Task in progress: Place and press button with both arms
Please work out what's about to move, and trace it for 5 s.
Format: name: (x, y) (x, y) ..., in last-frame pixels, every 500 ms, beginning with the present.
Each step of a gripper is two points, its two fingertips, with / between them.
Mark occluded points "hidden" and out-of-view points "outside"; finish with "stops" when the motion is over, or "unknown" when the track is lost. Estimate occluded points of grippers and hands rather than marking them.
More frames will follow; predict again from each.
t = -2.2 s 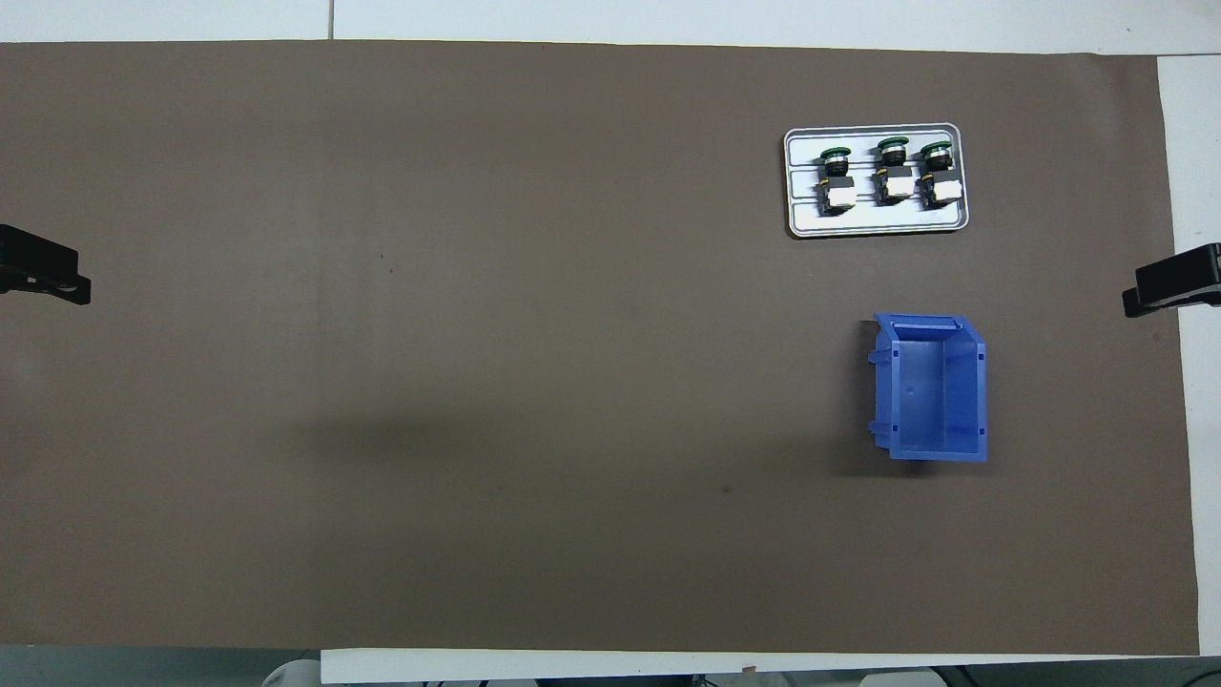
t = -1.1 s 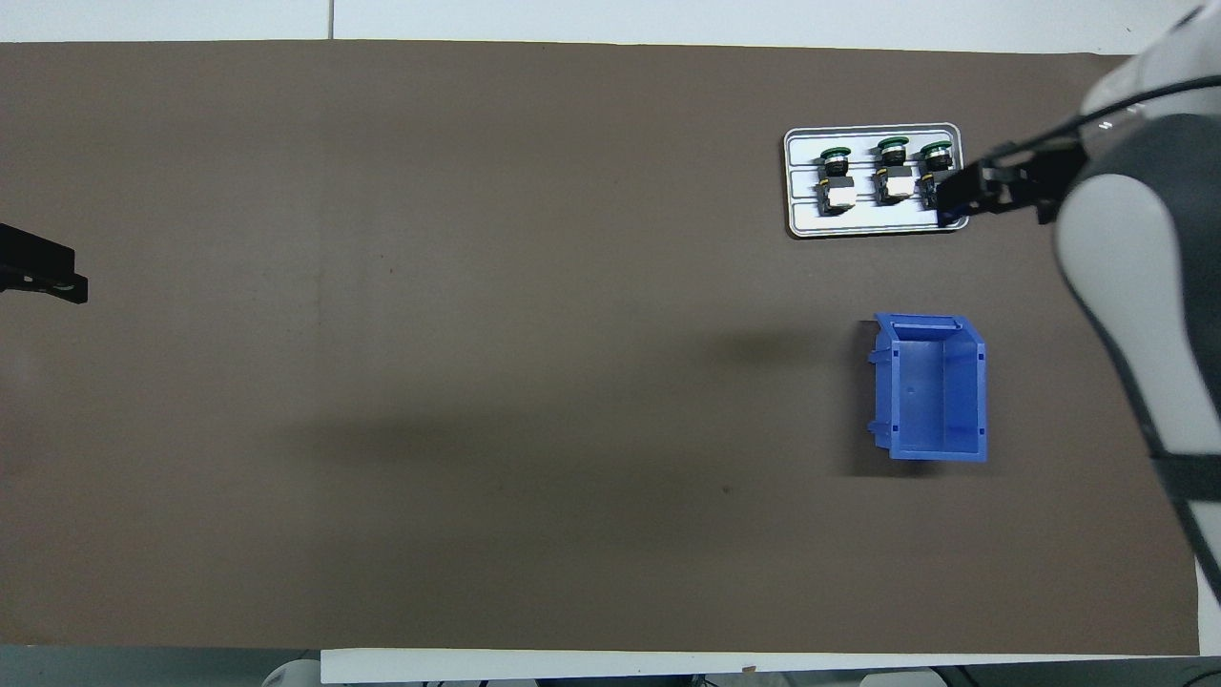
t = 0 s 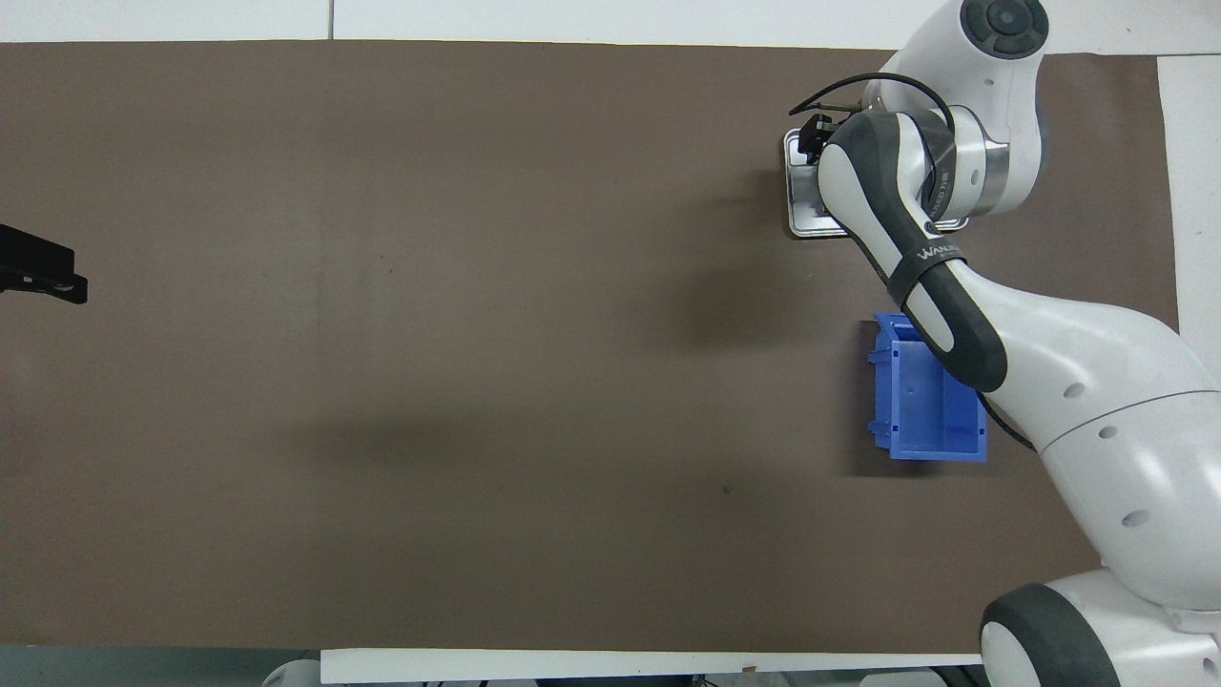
robot's left gripper: (70, 291)/outside (69, 291)/outside (68, 291)/outside (68, 291)/outside (68, 291)/outside (68, 291)/outside (68, 291)/outside (68, 291)/outside (68, 290)/outside (115, 282)/(7, 323) (237, 280)/(155, 348)
robot's right gripper: (871, 163)/(811, 156) (860, 177)/(806, 172) (848, 187)/(819, 185) (836, 192)/(802, 188) (658, 273)/(628, 256) (564, 327)/(555, 295) (572, 362)/(571, 332) (581, 376)/(579, 334) (615, 324)/(613, 250) (827, 264)/(784, 190) (1089, 280)/(1007, 219)

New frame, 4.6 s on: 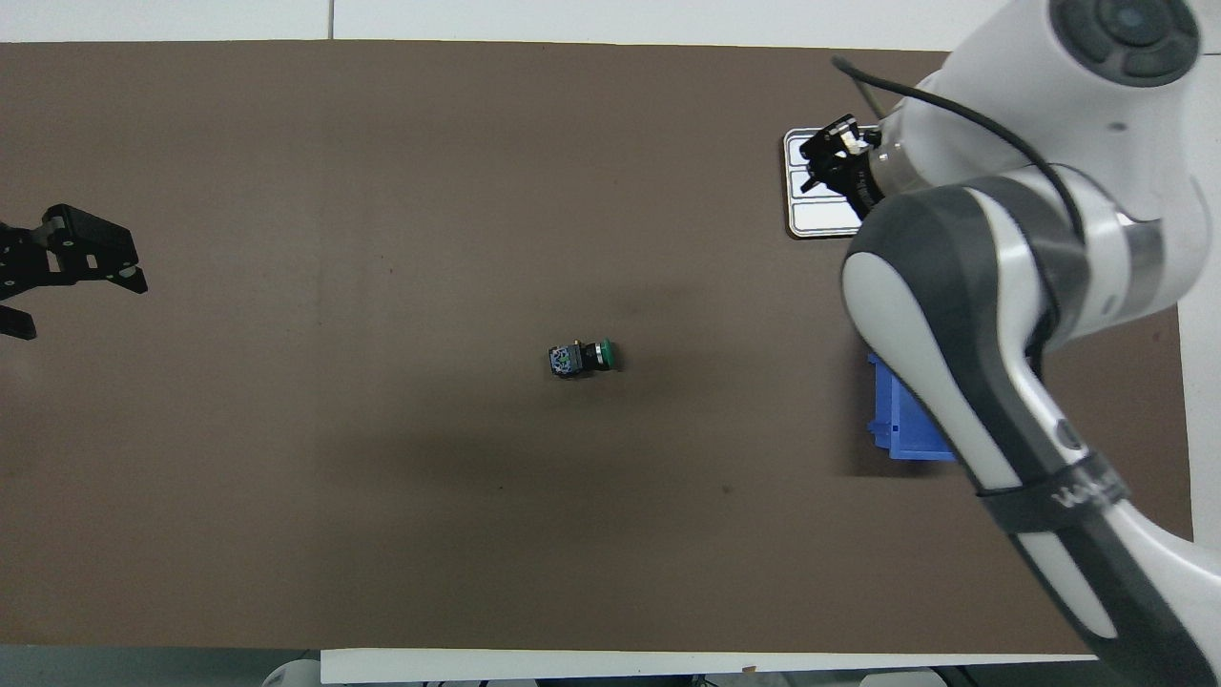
robot's left gripper: (130, 282)/(24, 325) (258, 280)/(179, 351) (393, 279)/(343, 355) (486, 285)/(457, 361) (541, 308)/(526, 382) (568, 324)/(565, 394) (578, 327)/(581, 394) (585, 330)/(593, 394) (588, 333)/(594, 383) (587, 342)/(591, 370) (590, 339)/(594, 361)
robot's right gripper: (853, 263)/(806, 190) (1118, 286)/(1031, 230) (1200, 298)/(1090, 289) (1209, 321)/(1100, 314) stops

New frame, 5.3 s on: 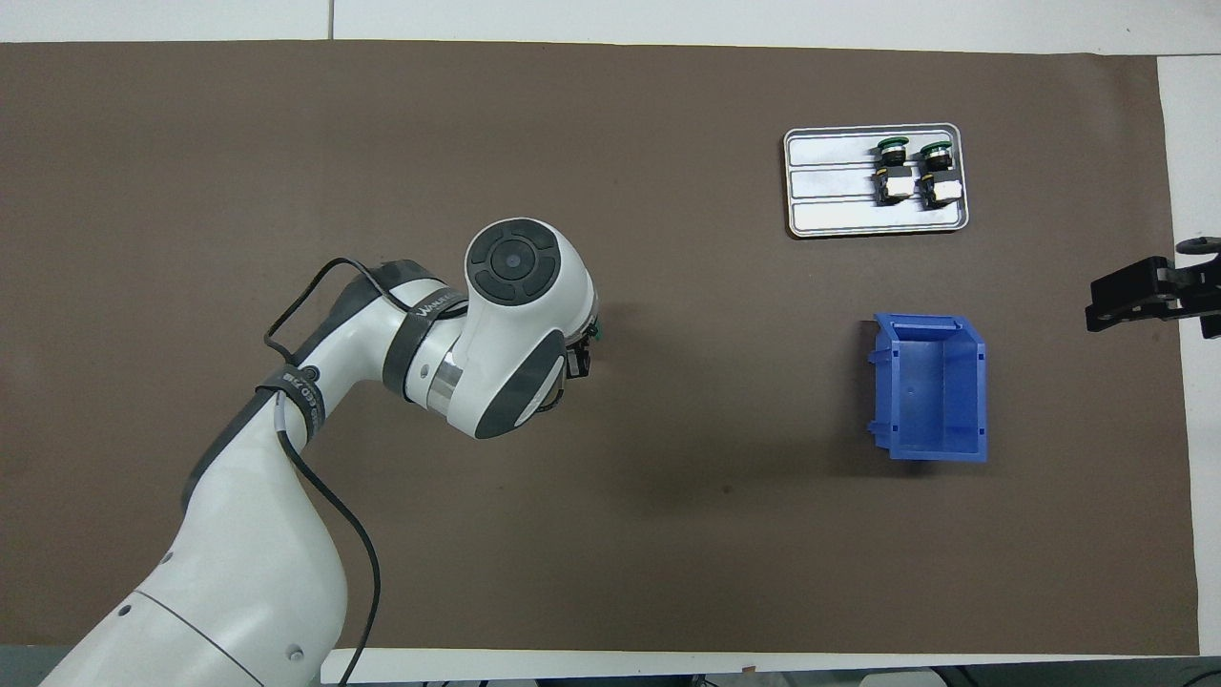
green push button: (578, 340) (562, 339) (548, 331) (528, 336) (499, 340) (485, 343) (485, 353) (490, 360) stops
robot's left gripper: (573, 316)/(577, 339) (562, 328)/(561, 351) (550, 318)/(548, 342) (529, 322)/(527, 347) (498, 327)/(497, 351) (481, 319)/(483, 344) (487, 334)/(491, 358) (489, 341)/(494, 365) (497, 347)/(502, 370) stops

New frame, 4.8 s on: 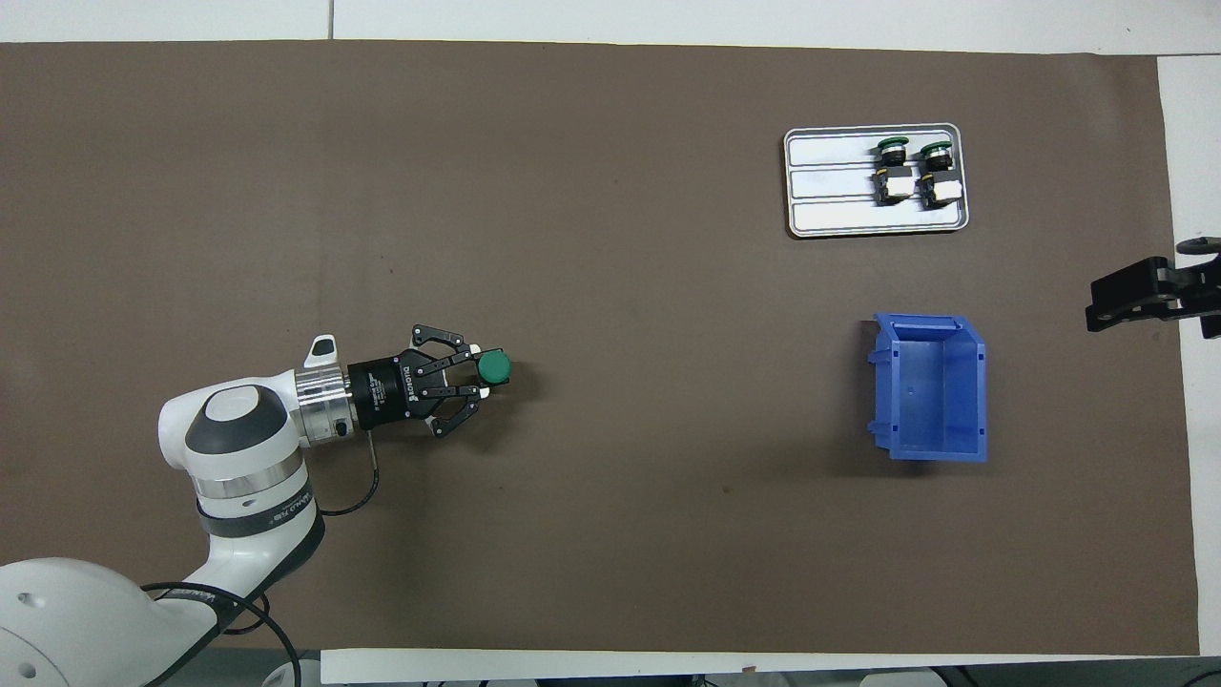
robot's left gripper: (495, 350)/(501, 373) (493, 347)/(499, 374) (490, 344)/(498, 378) (473, 327)/(487, 377) (459, 309)/(480, 377) (455, 304)/(474, 376) (453, 298)/(458, 375) (451, 298)/(428, 370) (469, 314)/(420, 371) (468, 340)/(426, 364) (476, 340)/(463, 345)

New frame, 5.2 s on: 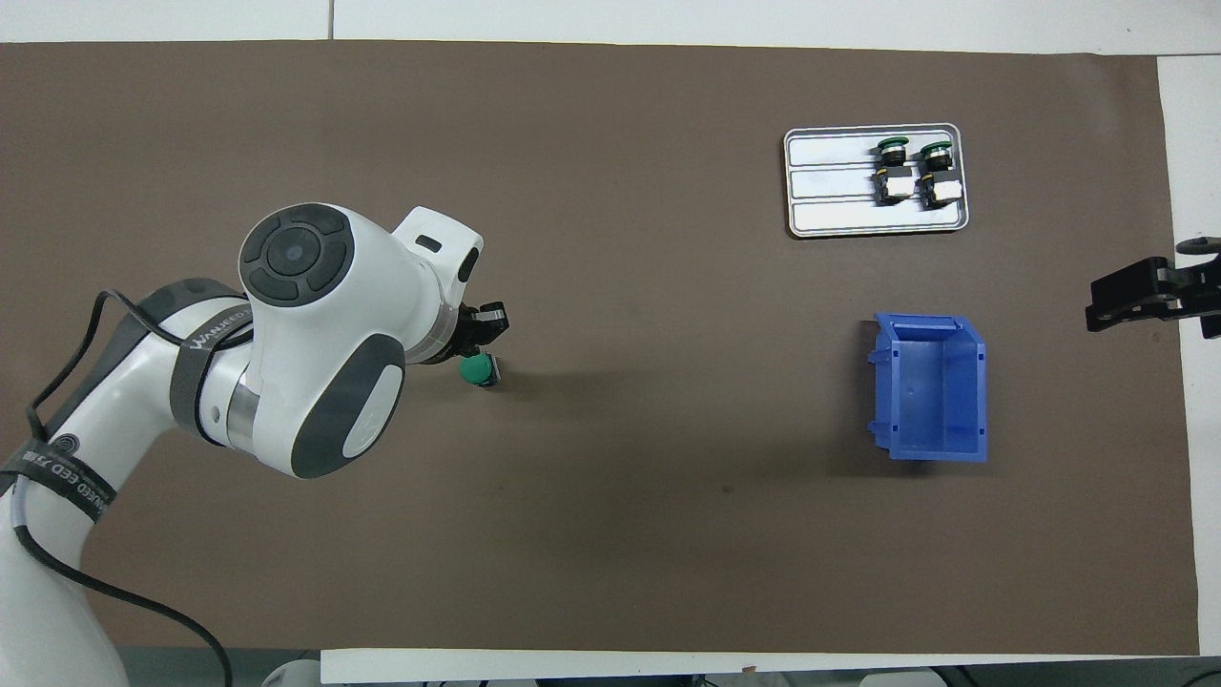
robot's left gripper: (471, 344)/(465, 346) (469, 363)/(466, 364) (470, 363)/(466, 364) (471, 363)/(467, 364) (470, 363)/(469, 363) (467, 341)/(457, 344) (409, 282)/(345, 309) (278, 283)/(194, 311) (169, 303)/(67, 319) (113, 299)/(5, 318) (106, 300)/outside
robot's right gripper: (1205, 325)/(1096, 319) (1205, 325)/(1096, 319) (1205, 325)/(1096, 319) (1205, 325)/(1096, 319) (1205, 325)/(1096, 319) (1205, 325)/(1096, 319) (1205, 325)/(1096, 319) (1205, 325)/(1096, 319) (1205, 328)/(1096, 322) (1196, 340)/(1087, 339) (916, 303)/(817, 311)

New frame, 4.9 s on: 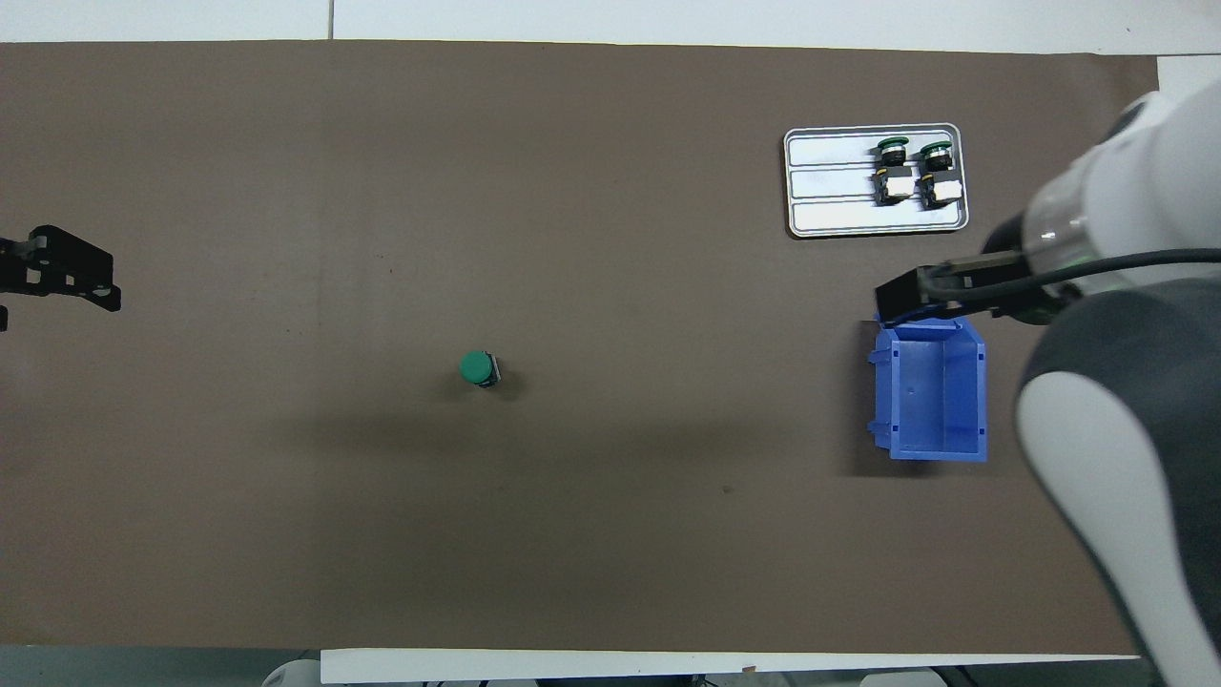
green push button: (481, 368) hidden hidden hidden hidden hidden hidden hidden hidden (949, 354) (930, 357)
robot's right gripper: (986, 305)/(886, 315) (650, 323)/(561, 322) (534, 340)/(456, 339) (504, 350)/(432, 357) (514, 363)/(449, 377) (506, 361)/(464, 370) (501, 358)/(476, 363) (640, 269)/(611, 274) (950, 311)/(920, 314) (971, 353)/(943, 353) (948, 353)/(922, 352)

